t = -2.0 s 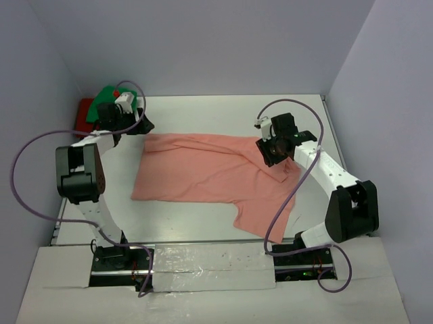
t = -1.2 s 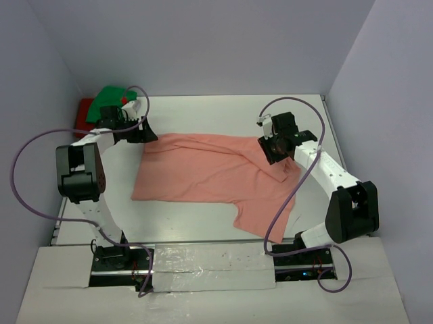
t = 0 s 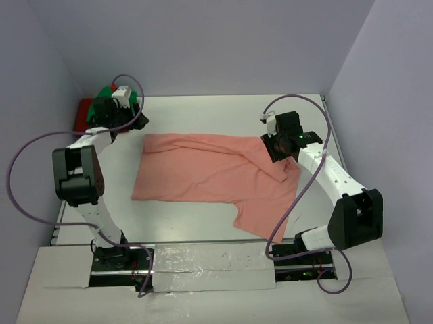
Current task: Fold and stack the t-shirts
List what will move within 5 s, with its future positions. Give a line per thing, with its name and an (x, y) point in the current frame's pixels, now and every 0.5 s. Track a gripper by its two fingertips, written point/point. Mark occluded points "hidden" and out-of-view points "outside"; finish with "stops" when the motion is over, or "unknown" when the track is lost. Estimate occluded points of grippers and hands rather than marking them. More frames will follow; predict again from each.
robot's left gripper: (137, 119)/(148, 120) (143, 138)/(153, 138) (147, 145)/(155, 146) (152, 158)/(158, 160) (150, 135)/(155, 136) (158, 120)/(163, 121) (159, 125)/(164, 126) (158, 128)/(163, 129) (158, 129)/(163, 130) (159, 132)/(163, 133) (160, 134)/(164, 135)
robot's right gripper: (272, 156)/(280, 152) (271, 157)/(279, 153) (272, 157)/(279, 153) (272, 157)/(280, 153) (265, 158)/(272, 154) (236, 152)/(242, 148) (224, 155)/(229, 150) (230, 144)/(235, 138) (229, 149)/(233, 144) (229, 152)/(231, 149) (226, 165)/(229, 163)

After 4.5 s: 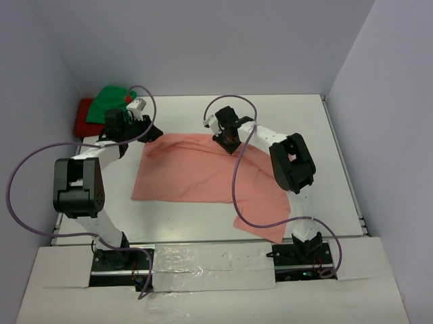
robot's left gripper: (159, 131)/(163, 132) (160, 134)/(164, 135) (162, 135)/(166, 136) (162, 137)/(166, 138) (162, 140)/(166, 141) (168, 127)/(172, 128) (177, 145)/(181, 147) (173, 162)/(177, 164) (165, 149)/(169, 151) (146, 154)/(151, 155) (142, 165)/(150, 167)
robot's right gripper: (229, 152)/(232, 149) (226, 163)/(229, 160) (226, 173)/(229, 170) (230, 154)/(233, 151) (223, 135)/(223, 135) (219, 142)/(220, 140) (220, 144)/(223, 142) (223, 142)/(226, 140) (225, 146)/(228, 144) (226, 149)/(229, 146) (225, 150)/(229, 147)

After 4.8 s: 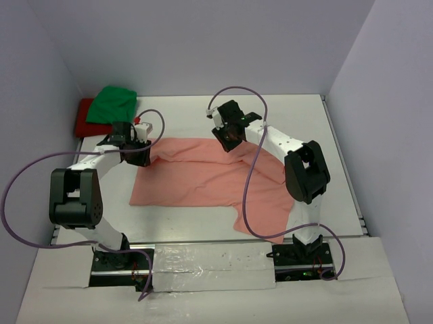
robot's left gripper: (143, 162)/(150, 163) (141, 164)/(150, 166) (144, 162)/(151, 164) (146, 163)/(147, 163) (138, 160)/(139, 160) (126, 161)/(145, 168) (126, 146)/(147, 151) (129, 144)/(149, 148) stops
robot's right gripper: (225, 149)/(229, 147) (225, 150)/(228, 147) (225, 151)/(228, 148) (225, 151)/(229, 148) (224, 152)/(228, 149) (226, 153)/(231, 150) (255, 143)/(261, 140) (251, 147)/(257, 144) (248, 154)/(253, 152) (250, 154)/(250, 154) (239, 166)/(239, 166)

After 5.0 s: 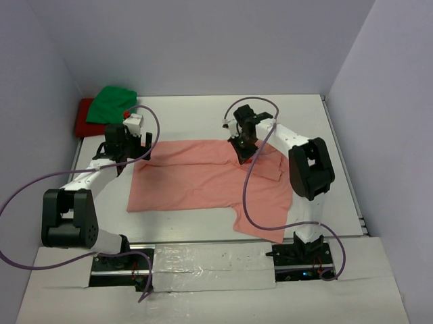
robot's right gripper: (241, 163)/(241, 163) (233, 198)/(235, 196) (232, 171)/(240, 164) (267, 144)/(267, 144) (264, 158)/(264, 158) (265, 175)/(265, 175) (265, 201)/(265, 201) (265, 150)/(265, 150) (268, 144)/(268, 144) (278, 144)/(278, 144) (289, 151)/(289, 151)

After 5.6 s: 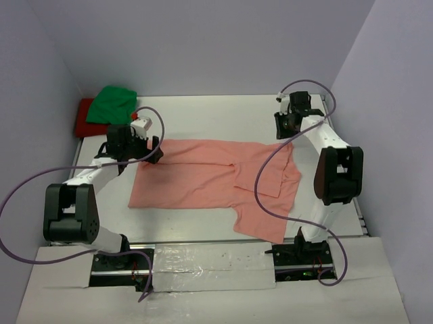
robot's left gripper: (146, 147)/(162, 153) (118, 160)/(138, 165) (124, 162)/(142, 167) (126, 146)/(144, 151) (135, 155)/(150, 159) (135, 159)/(150, 164) (140, 162)/(151, 165) (144, 164)/(145, 164) (138, 161)/(138, 161) (129, 158)/(145, 163) (134, 160)/(144, 163)
robot's right gripper: (277, 137)/(280, 137) (274, 143)/(281, 141) (271, 154)/(278, 151) (269, 157)/(276, 155) stops

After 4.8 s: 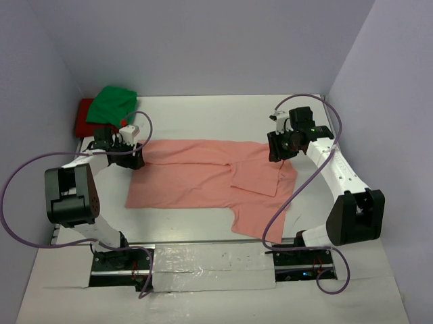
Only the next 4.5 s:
robot's left gripper: (132, 160)/(144, 164) (137, 161)/(142, 162) (139, 163)/(140, 163) (130, 155)/(131, 156) (126, 157)/(138, 161) (131, 164)/(139, 167) (136, 166)/(142, 168) (137, 165)/(138, 165) (129, 164)/(135, 167) (123, 160)/(141, 170)

